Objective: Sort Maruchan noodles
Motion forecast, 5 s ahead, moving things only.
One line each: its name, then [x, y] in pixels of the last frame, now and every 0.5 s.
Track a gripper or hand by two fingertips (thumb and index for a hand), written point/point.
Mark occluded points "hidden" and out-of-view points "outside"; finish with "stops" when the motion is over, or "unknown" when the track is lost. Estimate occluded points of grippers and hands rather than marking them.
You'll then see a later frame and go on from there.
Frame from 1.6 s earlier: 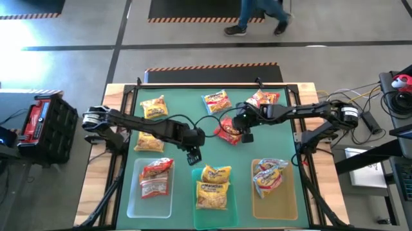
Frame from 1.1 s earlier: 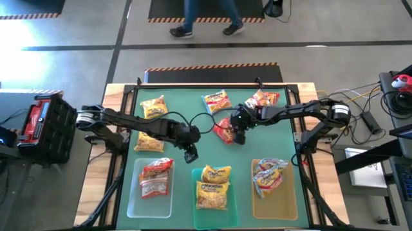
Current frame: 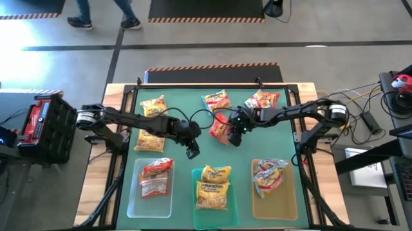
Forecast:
red noodle packet: [221, 128] [222, 129] [223, 129] [223, 129] [223, 128] [223, 129] [223, 129] [224, 129] [221, 131] [182, 158] [152, 182]
robot's left gripper: [195, 140]/[198, 147] [195, 127]/[199, 134] [202, 120]/[207, 125] [207, 122]/[213, 124] [218, 121]/[223, 123] [221, 125]/[225, 127] [221, 127]/[224, 128] [222, 126]/[223, 126] [219, 127]/[219, 127] [180, 153]/[180, 154] [152, 178]/[152, 178]
robot's right gripper: [228, 135]/[230, 130] [230, 136]/[232, 132] [235, 138]/[237, 134] [230, 136]/[232, 131] [230, 136]/[232, 131] [230, 136]/[232, 131] [230, 136]/[232, 131] [237, 132]/[240, 128] [241, 131]/[244, 126] [242, 132]/[245, 127] [239, 130]/[241, 125]

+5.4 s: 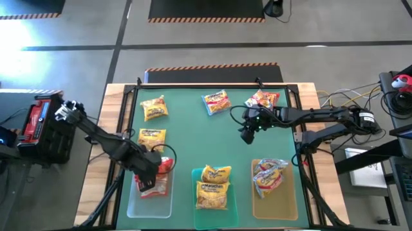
blue-edged multicolored noodle packet: [217, 102] [217, 102] [217, 102] [217, 102] [217, 102] [217, 102] [220, 110] [223, 119] [227, 126] stops
robot's left gripper: [151, 174]/[151, 174] [149, 166]/[150, 171] [152, 151]/[155, 158] [167, 133]/[170, 140] [193, 118]/[197, 123] [200, 118]/[205, 122] [197, 121]/[201, 125] [190, 120]/[194, 124] [189, 120]/[194, 124] [195, 118]/[199, 122] [205, 127]/[209, 128]
robot's right gripper: [239, 130]/[241, 125] [238, 129]/[241, 125] [235, 124]/[239, 121] [255, 107]/[260, 103] [245, 102]/[250, 99] [222, 103]/[227, 101] [215, 100]/[220, 98] [217, 113]/[221, 110] [230, 123]/[233, 119] [234, 125]/[238, 121] [239, 126]/[243, 123]

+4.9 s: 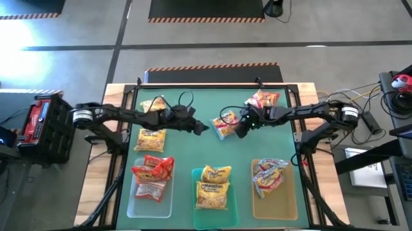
blue-edged multicolored noodle packet: [226, 125] [225, 124] [218, 126] [218, 126] [217, 126] [216, 126] [215, 126] stops
robot's left gripper: [205, 126]/[208, 127] [211, 129]/[214, 130] [210, 129]/[213, 130] [209, 129]/[213, 129] [207, 130]/[211, 130] [213, 128]/[218, 129] [210, 130]/[214, 131] [206, 129]/[211, 131] stops
robot's right gripper: [239, 126]/[242, 123] [236, 132]/[239, 128] [223, 138]/[224, 135] [224, 137]/[225, 134] [224, 135]/[225, 131] [225, 132]/[226, 129] [227, 128]/[229, 125] [221, 114]/[224, 110] [211, 118]/[215, 114] [211, 123]/[215, 119] [212, 122]/[214, 120]

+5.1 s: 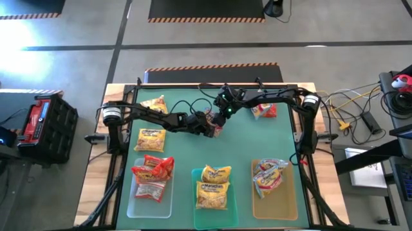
blue-edged multicolored noodle packet: [212, 124] [213, 123] [222, 124] [236, 138] [259, 178] [267, 185] [268, 184] [272, 195] [273, 199] stops
robot's left gripper: [206, 128]/[211, 129] [205, 123]/[210, 124] [192, 122]/[198, 123] [193, 125]/[198, 126] [195, 139]/[200, 141] [195, 145]/[201, 147] [195, 146]/[201, 148] [195, 140]/[201, 142] [166, 134]/[172, 137] [145, 141]/[151, 143] [147, 143]/[154, 144]
robot's right gripper: [212, 122]/[214, 120] [214, 123]/[215, 121] [224, 123]/[225, 121] [236, 134]/[237, 131] [261, 181]/[260, 177] [277, 188]/[277, 183] [282, 187]/[283, 181] [273, 175]/[274, 166] [259, 144]/[262, 135] [234, 130]/[237, 123] [234, 122]/[237, 115]

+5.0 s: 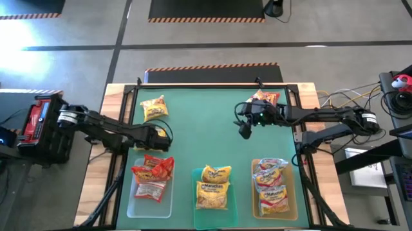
yellow noodle packet: [151, 140] [162, 133] [168, 132] [177, 132] [196, 133] [212, 133] stops
robot's left gripper: [147, 143]/[154, 144] [160, 137]/[166, 138] [165, 130]/[171, 131] [170, 133]/[176, 133] [198, 128]/[204, 132] [204, 133]/[210, 136] [201, 136]/[206, 137] [205, 136]/[211, 137] [200, 138]/[205, 139] stops
robot's right gripper: [234, 122]/[237, 115] [235, 119]/[238, 112] [235, 119]/[238, 112] [236, 116]/[240, 109] [237, 117]/[241, 110] [243, 112]/[249, 106] [234, 119]/[239, 114] [224, 118]/[229, 112] [220, 117]/[224, 111] [217, 123]/[220, 119] [218, 128]/[221, 125]

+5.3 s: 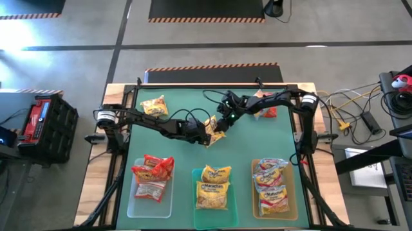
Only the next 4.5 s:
yellow noodle packet: [210, 132] [210, 131] [209, 130] [209, 130] [210, 132] [215, 132] [221, 133] [233, 152] [236, 179] [225, 200]
human hand: outside outside outside outside [143, 21]/[142, 26] [195, 38]/[192, 42] [306, 37]/[303, 41] [366, 54]/[360, 57] outside outside
robot's left gripper: [197, 138]/[202, 139] [196, 138]/[202, 139] [197, 137]/[203, 138] [198, 134]/[203, 134] [194, 131]/[200, 131] [186, 131]/[192, 132] [184, 132]/[190, 133] [184, 132]/[190, 133] [190, 131]/[196, 133] [194, 134]/[199, 137]
robot's right gripper: [214, 131]/[217, 128] [213, 131]/[215, 129] [213, 131]/[214, 129] [213, 130]/[215, 128] [214, 130]/[215, 129] [218, 130]/[219, 128] [222, 130]/[223, 128] [236, 146]/[236, 144] [243, 176]/[242, 172] [231, 197]/[229, 193]

